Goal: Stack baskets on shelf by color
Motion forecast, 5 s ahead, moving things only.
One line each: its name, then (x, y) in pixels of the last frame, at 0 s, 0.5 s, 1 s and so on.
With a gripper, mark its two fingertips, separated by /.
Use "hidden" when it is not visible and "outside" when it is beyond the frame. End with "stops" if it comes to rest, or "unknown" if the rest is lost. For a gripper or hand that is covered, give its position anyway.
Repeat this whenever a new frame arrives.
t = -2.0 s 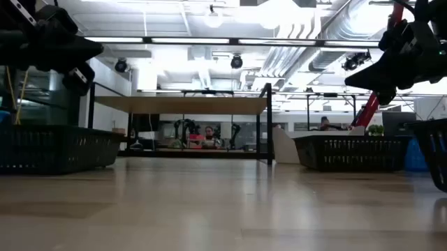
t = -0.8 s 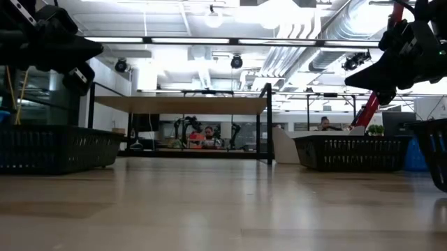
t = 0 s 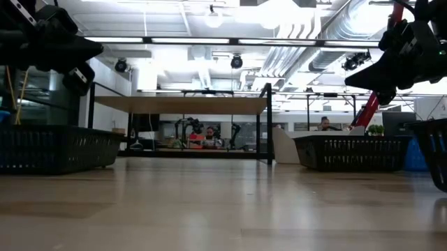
robot's left gripper: (101, 49)/(101, 49) (101, 49)/(101, 49) (101, 49)/(101, 49) (101, 49)/(101, 49) (101, 49)/(101, 49) (101, 50)/(101, 49) (101, 50)/(101, 49) (101, 49)/(101, 49) (101, 49)/(101, 49) (117, 31)/(117, 31) (135, 33)/(131, 23)

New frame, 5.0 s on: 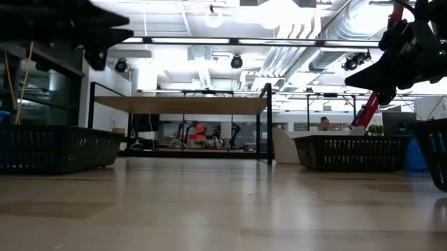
black plastic basket: (54, 149) (54, 149) (54, 149) (54, 149) (75, 140) (117, 60) (130, 51) (131, 73) (132, 80) (133, 83) (135, 85)
robot's left gripper: (135, 33)/(131, 23) (116, 80)/(106, 74) (108, 128)/(96, 132) (102, 148)/(88, 155) (112, 131)/(112, 131) (148, 37)/(148, 37) (147, 37)/(147, 37) (149, 66)/(149, 66) (150, 81)/(150, 81) (151, 81)/(150, 81) (156, 69)/(154, 71)

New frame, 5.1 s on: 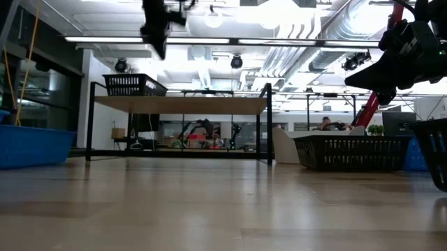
black plastic basket: (352, 153) (352, 153) (352, 153) (352, 153) (352, 153) (352, 153) (352, 153) (352, 153) (351, 153) (351, 153) (341, 137)
robot's left gripper: (163, 57)/(162, 59) outside outside outside outside outside outside outside outside stops
robot's right gripper: (345, 83)/(345, 83) (345, 83)/(345, 83) (345, 83)/(345, 83) (345, 83)/(345, 83) (345, 81)/(345, 81) (342, 41)/(342, 41) (341, 80)/(342, 86) (360, 126)/(367, 129) (362, 143)/(370, 143) (361, 147)/(368, 146) (355, 137)/(356, 137)

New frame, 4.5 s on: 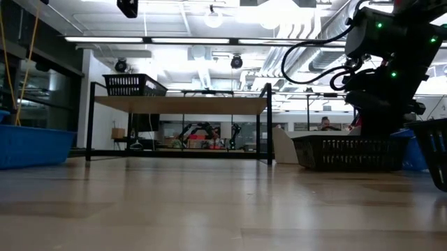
black plastic basket: (351, 153) (341, 137) (327, 113) (299, 63) (283, 63) (267, 75) (262, 81) (254, 77) (218, 38) (182, 0) (146, 27)
robot's left gripper: outside outside outside outside (231, 12)/outside (230, 34)/(245, 26) (228, 67)/(243, 64) (232, 66)/(238, 65) (229, 71)/(229, 71) outside (128, 23)/(128, 23)
robot's right gripper: (361, 147)/(368, 146) (355, 137)/(356, 137) (314, 89)/(314, 89) (296, 37)/(296, 37) (288, 42)/(288, 42) (276, 47)/(276, 47) (270, 49)/(270, 49) (266, 46)/(266, 46) (270, 26)/(275, 31) (302, 2)/(307, 11) (302, 7)/(307, 16)

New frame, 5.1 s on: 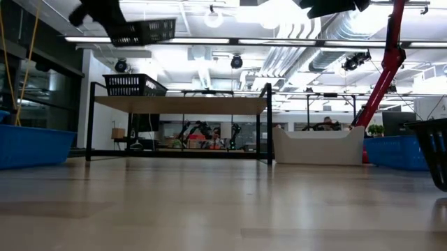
black plastic basket: (139, 32) (140, 54) (142, 76) (142, 75) (143, 73) (143, 70) (142, 67) (144, 64) (144, 67) (144, 75) (143, 81)
robot's left gripper: (130, 34)/(130, 34) (129, 61)/(129, 61) (130, 73)/(130, 73) (131, 73)/(131, 73) (132, 73)/(132, 73) (131, 73)/(131, 73) (131, 70)/(131, 70) (133, 69)/(133, 69) (132, 70)/(132, 69) (133, 69)/(136, 68) (136, 66)/(142, 62)

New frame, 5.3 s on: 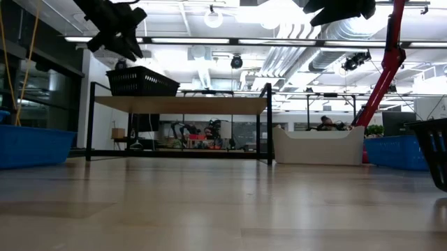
robot's left gripper: (136, 60)/(141, 58) (141, 77)/(141, 77) (150, 47)/(150, 47) (128, 63)/(128, 63) (135, 77)/(135, 77) (141, 76)/(141, 76) (165, 68)/(165, 68) (199, 28)/(199, 28) (199, 82)/(199, 82) (189, 89)/(189, 89) (187, 89)/(187, 89)
robot's right gripper: (305, 13)/(311, 23) (305, 13)/(311, 23) (306, 16)/(313, 25) (306, 16)/(313, 25) (306, 16)/(313, 25) (307, 16)/(313, 25) (307, 16)/(313, 25) (305, 18)/(313, 26) (303, 23)/(311, 31) stops

